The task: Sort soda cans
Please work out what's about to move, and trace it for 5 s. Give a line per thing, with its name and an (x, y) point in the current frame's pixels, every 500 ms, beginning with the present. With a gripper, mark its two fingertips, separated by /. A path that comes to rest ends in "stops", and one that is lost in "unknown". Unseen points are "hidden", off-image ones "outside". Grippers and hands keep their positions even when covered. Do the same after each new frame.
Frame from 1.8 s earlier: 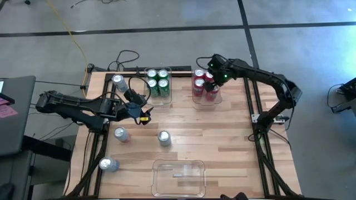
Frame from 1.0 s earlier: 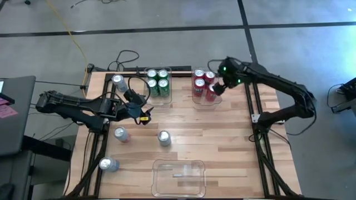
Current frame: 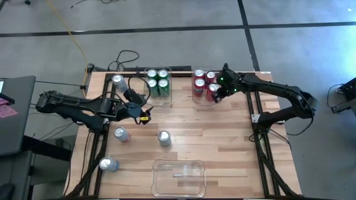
robot's left gripper: (146, 96)/(154, 106) (146, 96)/(154, 106) (146, 96)/(153, 106) (144, 100)/(151, 111) (144, 106)/(151, 116) (145, 103)/(153, 112) (150, 96)/(157, 107) (143, 110)/(148, 119) (124, 115)/(132, 121) (120, 125)/(127, 132) (123, 121)/(130, 130)
robot's right gripper: (217, 94)/(219, 93) (213, 93)/(215, 92) (212, 95)/(214, 94) (211, 89)/(213, 88) (203, 88)/(204, 86) (204, 94)/(205, 92) (199, 92)/(200, 90) (199, 93)/(200, 91) (197, 101)/(198, 98) (197, 101)/(198, 98) (202, 98)/(202, 96)

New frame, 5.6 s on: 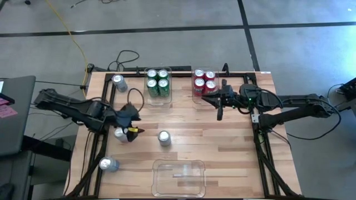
silver soda can: (165, 138) (165, 138) (165, 138) (165, 141) (165, 145) (166, 152) (166, 171) (169, 170) stops
robot's left gripper: (141, 120)/(145, 131) (160, 127)/(159, 139) (165, 129)/(164, 144) (166, 131)/(166, 142) (169, 131)/(169, 142) (167, 143)/(165, 156) (168, 166)/(164, 180) (172, 164)/(169, 177) (172, 163)/(169, 176) stops
robot's right gripper: (202, 98)/(202, 96) (206, 102)/(207, 99) (207, 103)/(207, 101) (207, 103)/(207, 101) (207, 103)/(207, 100) (207, 101)/(208, 98) (211, 99)/(211, 97) stops

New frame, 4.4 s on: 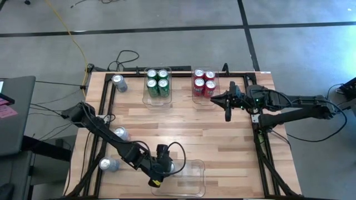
robot's left gripper: (173, 161)/(170, 175) (172, 161)/(170, 175) (172, 160)/(170, 175) (174, 160)/(171, 177) (168, 135)/(170, 154) (126, 87)/(141, 96) (125, 78)/(139, 85) (115, 74)/(128, 77) (113, 72)/(127, 72) (113, 78)/(126, 77) (119, 79)/(132, 79)

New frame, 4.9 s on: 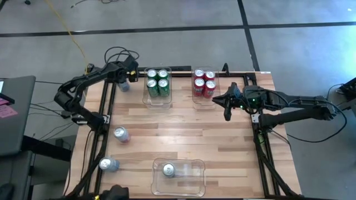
silver and blue soda can: (122, 83) (124, 82) (125, 82) (131, 84) (147, 97) (169, 121) (182, 150) (185, 161) (185, 163) (185, 165) (184, 167)
robot's left gripper: (116, 79)/(129, 79) (122, 79)/(134, 80) (123, 78)/(133, 80) (123, 77)/(133, 81) (141, 89)/(146, 99) (166, 111)/(166, 124) (182, 140)/(180, 154) (186, 152)/(183, 165) (185, 156)/(182, 169) (186, 158)/(182, 171) (186, 160)/(181, 173)

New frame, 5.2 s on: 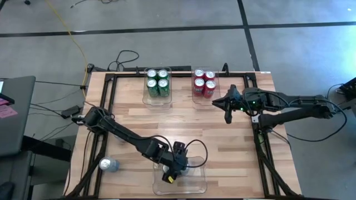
silver and blue soda can: (109, 164) (109, 164) (109, 164) hidden hidden hidden (110, 164) (113, 160) (136, 156) (151, 166) (165, 180)
robot's left gripper: (186, 159)/(181, 174) (184, 151)/(180, 168) (148, 131)/(153, 147) (131, 148)/(139, 163) (105, 153)/(116, 163) (99, 157)/(112, 166) (100, 159)/(111, 169) (106, 158)/(115, 165) (131, 150)/(137, 159) (147, 158)/(148, 171) (161, 171)/(159, 186)

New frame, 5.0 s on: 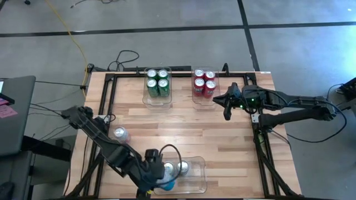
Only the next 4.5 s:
silver and blue soda can: (165, 180) (164, 180) (166, 180) (169, 180) (171, 181) (173, 182) stops
robot's left gripper: (161, 171)/(159, 186) (157, 172)/(159, 186) (159, 172)/(162, 185) (160, 171)/(165, 184) (163, 176)/(171, 187) (163, 176)/(173, 185) (165, 178)/(175, 188) (162, 176)/(171, 186) (162, 176)/(173, 188) (155, 172)/(167, 184)

